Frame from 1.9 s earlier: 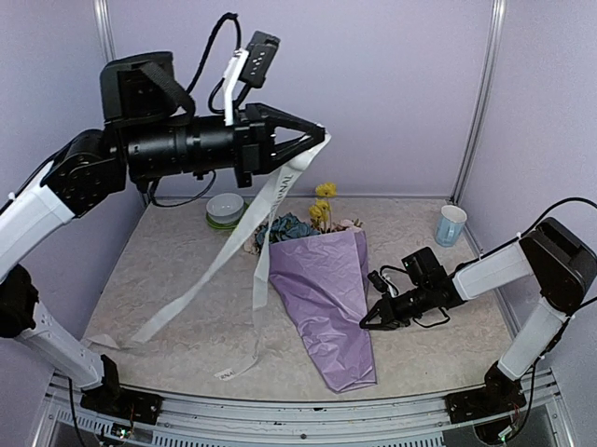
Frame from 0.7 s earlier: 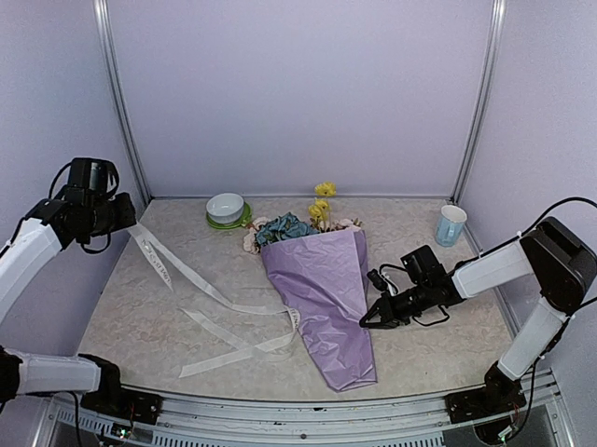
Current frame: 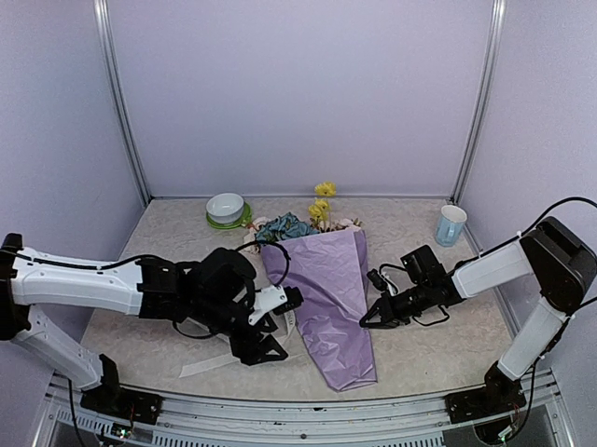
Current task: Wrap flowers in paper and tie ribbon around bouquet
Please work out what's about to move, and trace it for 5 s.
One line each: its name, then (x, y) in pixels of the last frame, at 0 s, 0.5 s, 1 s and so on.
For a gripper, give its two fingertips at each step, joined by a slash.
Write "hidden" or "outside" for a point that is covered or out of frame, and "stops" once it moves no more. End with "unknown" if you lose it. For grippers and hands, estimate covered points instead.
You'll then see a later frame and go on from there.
flower bouquet in purple paper: (318, 287) (318, 287) (318, 287) (318, 287) (318, 287) (321, 291) stops
robot's left gripper: (275, 330)/(285, 356) (300, 346)/(303, 365) (294, 352)/(294, 353) (189, 219)/(198, 220) (209, 252)/(235, 262) (332, 304)/(350, 323) (332, 315)/(348, 330) (333, 316)/(349, 330) (327, 310)/(346, 328) (270, 307)/(298, 323) (281, 330)/(291, 336)
robot's right gripper: (361, 324)/(361, 324) (361, 324)/(361, 324) (361, 324)/(361, 324) (361, 324)/(361, 324) (359, 323)/(359, 323) (363, 337)/(363, 337) (361, 336)/(370, 340) (356, 334)/(364, 339) (360, 340)/(360, 340) (359, 336)/(359, 336) (359, 331)/(359, 331)

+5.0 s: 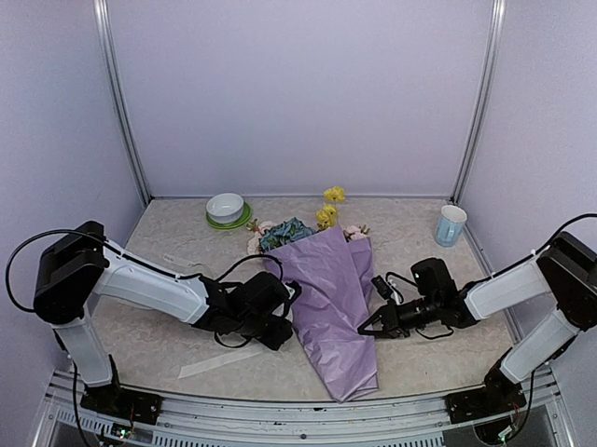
flower bouquet in purple paper: (323, 293) (314, 280) (309, 265) (308, 260) (308, 260) (308, 261) (313, 273) (305, 289) (300, 297) stops
white printed ribbon: (216, 320) (228, 330) (269, 349) (276, 342) (284, 339) (288, 339) (292, 338) (293, 338) (290, 336) (285, 331) (280, 326)
robot's left gripper: (281, 330)/(291, 336) (322, 400)/(322, 401) (404, 392)/(404, 393) (416, 315)/(416, 316) (410, 289)/(420, 315) (410, 308)/(417, 359) (371, 277)/(386, 327) (228, 257)/(253, 263) (200, 285)/(230, 282) (229, 289)/(230, 289) (236, 250)/(237, 250)
robot's right gripper: (359, 331)/(359, 331) (353, 313)/(353, 313) (342, 289)/(342, 289) (340, 280)/(340, 280) (343, 281)/(343, 281) (344, 282)/(344, 282) (342, 288)/(342, 288) (329, 328)/(329, 328) (318, 340)/(318, 340) stops

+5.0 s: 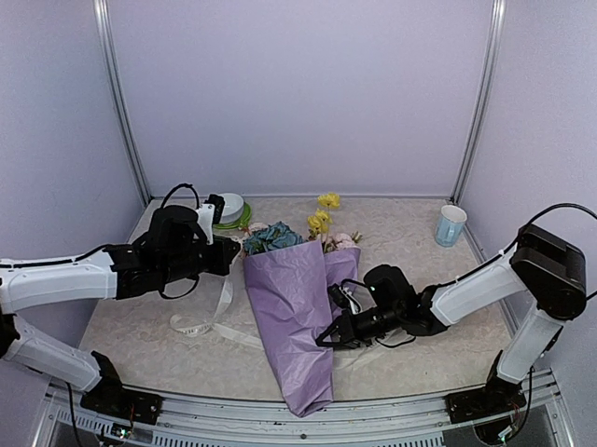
white printed ribbon: (280, 326) (287, 327) (294, 332) (300, 337) (302, 336) (322, 325) (333, 311) (303, 334) (287, 342) (281, 338) (269, 345)
robot's left gripper: (239, 248)/(239, 248) (335, 287)/(335, 287) (329, 303)/(329, 303) (331, 312)/(332, 312) (332, 312)/(333, 313) (332, 313)/(332, 313) (330, 312)/(330, 312) (327, 307)/(327, 307) (326, 304)/(326, 304) (325, 304)/(326, 304) (322, 300)/(323, 300)
robot's right gripper: (318, 343)/(318, 343) (319, 344)/(319, 344) (324, 342)/(327, 343) (380, 293)/(398, 295) (406, 318)/(419, 321) (431, 270)/(431, 270) (408, 192)/(408, 192) (309, 295)/(309, 295) (241, 291)/(241, 291) (238, 303)/(238, 287) (270, 322)/(270, 297)

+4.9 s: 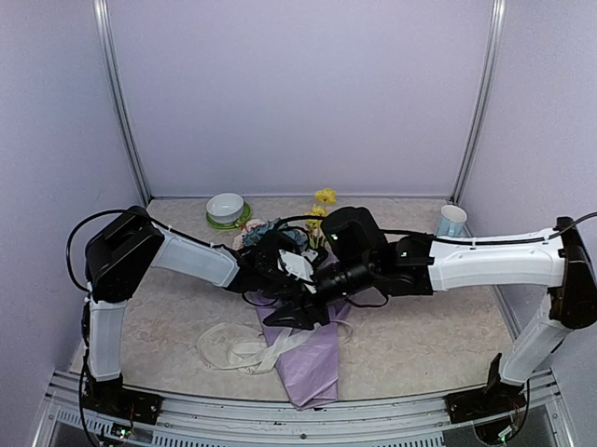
white printed ribbon: (269, 345) (269, 345) (269, 345) (269, 345) (270, 344) (275, 341) (281, 336) (283, 332) stops
robot's left gripper: (322, 300)/(322, 300) (325, 302)/(325, 302) (328, 302)/(328, 303) (328, 304)/(328, 304) (327, 304)/(328, 304) (323, 287)/(332, 295) (301, 241)/(320, 255) (273, 230)/(294, 245) (287, 301)/(296, 329) (296, 322)/(302, 360) (302, 321)/(308, 348)
robot's right gripper: (265, 322)/(265, 296) (286, 356)/(279, 326) (288, 358)/(280, 336) (287, 340)/(283, 325) (291, 342)/(288, 333) (295, 347)/(295, 347) (308, 349)/(308, 349) (308, 344)/(308, 344) (309, 337)/(309, 337) stops

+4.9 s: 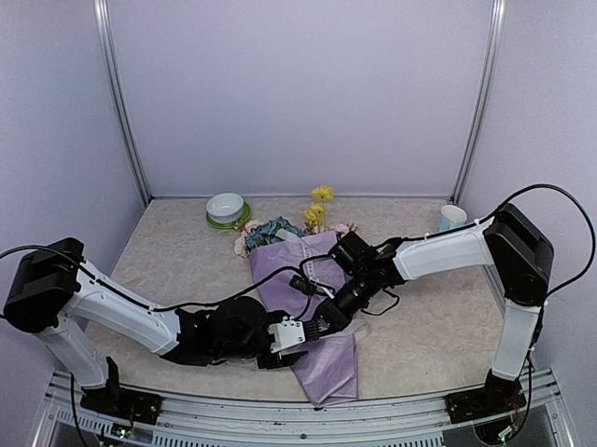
white printed ribbon: (284, 330) (284, 330) (287, 330) (291, 330) (293, 329) (292, 331) (292, 332) (294, 329) stops
robot's left gripper: (300, 325)/(306, 353) (299, 320)/(303, 341) (302, 336)/(302, 336) (304, 330)/(304, 331) (311, 312)/(312, 312) (308, 322)/(309, 322) (308, 321)/(309, 322) (308, 322)/(309, 322) (304, 301)/(307, 306) (299, 288)/(309, 313) (252, 319)/(267, 335)
robot's right gripper: (307, 337)/(307, 337) (307, 337)/(307, 337) (313, 325)/(315, 321) (321, 319)/(322, 318) (333, 339)/(333, 338) (346, 300)/(349, 297) (336, 326)/(342, 318) (334, 341)/(344, 334) (339, 329)/(339, 329) (351, 338)/(351, 338) (351, 337)/(351, 337)

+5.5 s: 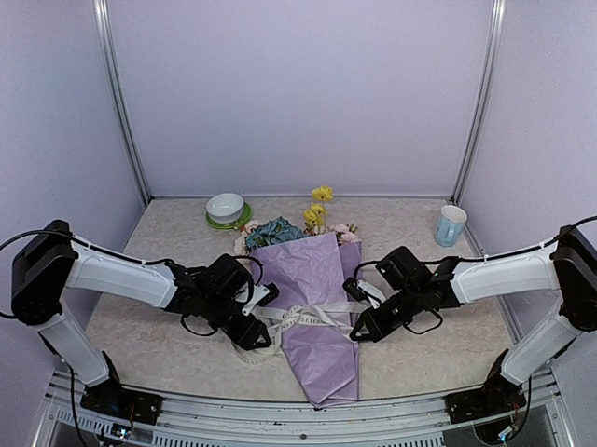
white printed ribbon: (295, 326) (298, 313) (304, 305) (311, 304) (314, 310) (318, 316) (318, 323) (315, 325) (315, 322) (315, 313) (307, 308)
robot's left gripper: (256, 333)/(269, 344) (252, 304)/(252, 305) (249, 281)/(249, 281) (249, 282)/(249, 282) (277, 314)/(278, 314) (306, 363)/(307, 369) (302, 343)/(303, 372) (278, 323)/(288, 340) (286, 340)/(294, 355) (293, 325)/(293, 325) (241, 266)/(241, 267)
robot's right gripper: (352, 336)/(353, 336) (351, 321)/(351, 321) (376, 290)/(376, 290) (384, 295)/(384, 295) (384, 305)/(384, 305) (384, 307)/(384, 307) (384, 306)/(384, 306) (384, 306)/(384, 306) (385, 307)/(385, 307) stops

